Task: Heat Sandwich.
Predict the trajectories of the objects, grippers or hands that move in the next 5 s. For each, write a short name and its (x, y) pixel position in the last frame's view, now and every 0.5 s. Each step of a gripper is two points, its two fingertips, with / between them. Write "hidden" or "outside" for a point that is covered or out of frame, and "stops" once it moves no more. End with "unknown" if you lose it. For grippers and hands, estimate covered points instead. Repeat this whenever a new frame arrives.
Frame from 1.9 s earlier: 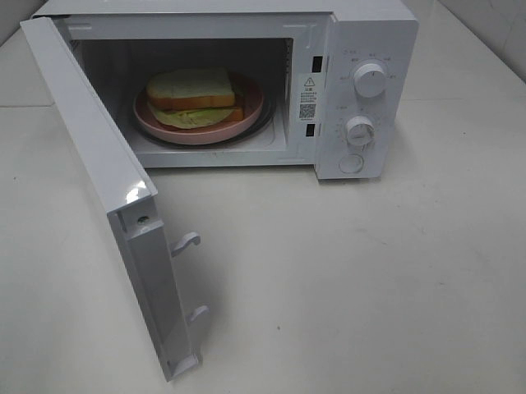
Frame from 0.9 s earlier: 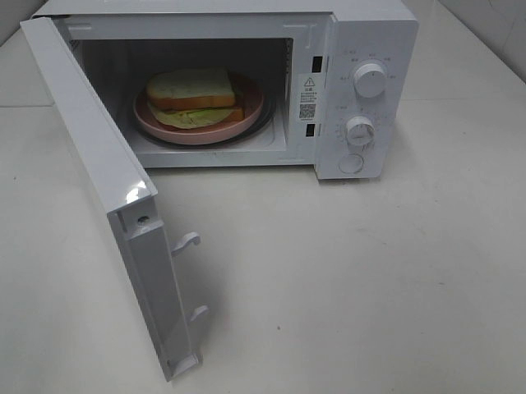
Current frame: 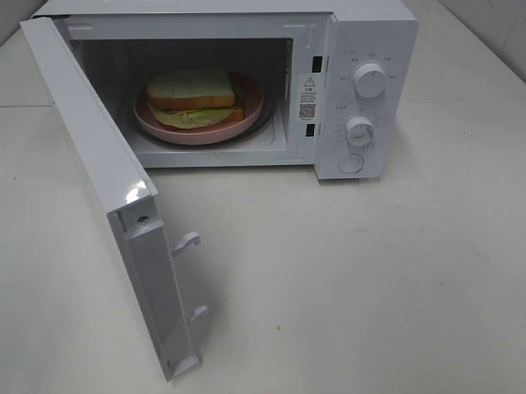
white microwave door: (107, 182) (107, 182) (107, 182) (107, 182) (107, 182) (107, 182) (107, 182) (107, 182) (107, 182) (130, 173) (155, 156)
left gripper: outside outside outside outside outside outside outside outside (16, 126)/(22, 171) (59, 131)/(62, 177) (114, 125)/(117, 171)

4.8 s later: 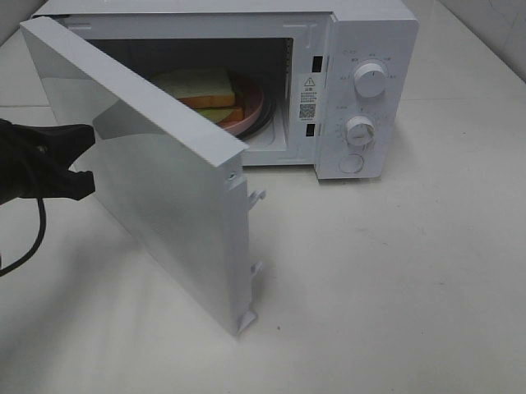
white microwave door: (148, 167) (167, 139) (185, 111) (189, 106) (189, 102) stops
left gripper: (92, 134)/(92, 182) (147, 111)/(154, 154) (202, 88)/(215, 126) (238, 74)/(255, 108) (265, 69)/(283, 101) (277, 67)/(296, 98) (263, 69)/(282, 97) (224, 83)/(240, 112) (185, 118)/(195, 155) (135, 177)/(157, 203) outside

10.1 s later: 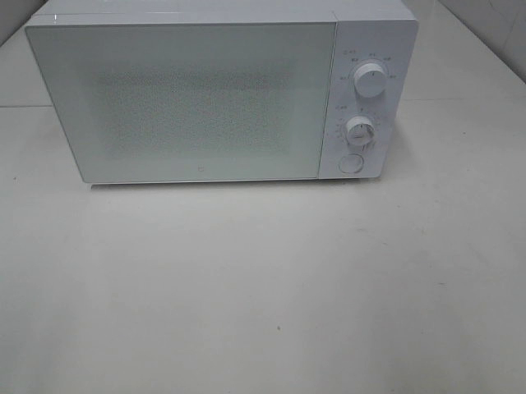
right gripper: outside outside (519, 105)/(524, 107) (485, 114)/(512, 117) (451, 123)/(498, 127) (415, 136)/(477, 140) (368, 159)/(431, 162) (353, 146)/(410, 148) (340, 133)/(392, 135) (333, 128)/(384, 130) (340, 128)/(377, 129)

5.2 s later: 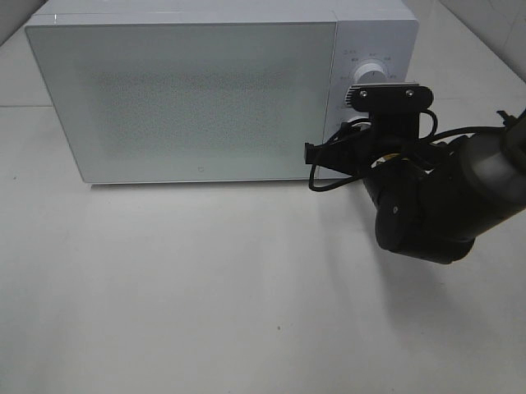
right gripper: (345, 129)/(373, 130) (345, 129)/(373, 130) (348, 122)/(372, 136) (355, 118)/(364, 142) (362, 117)/(357, 143) (367, 117)/(353, 143) (367, 117)/(353, 143) (363, 104)/(348, 168) (361, 103)/(358, 181) (333, 120)/(331, 160) (357, 155)/(343, 177)

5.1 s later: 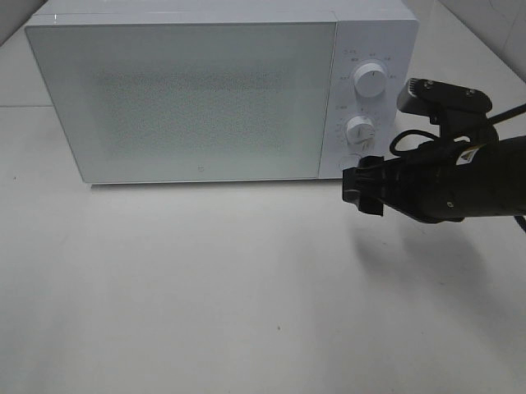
right gripper: (364, 163)/(347, 182) (405, 169)/(387, 208) (465, 170)/(433, 218) (524, 189)/(513, 238) outside outside outside outside outside outside outside

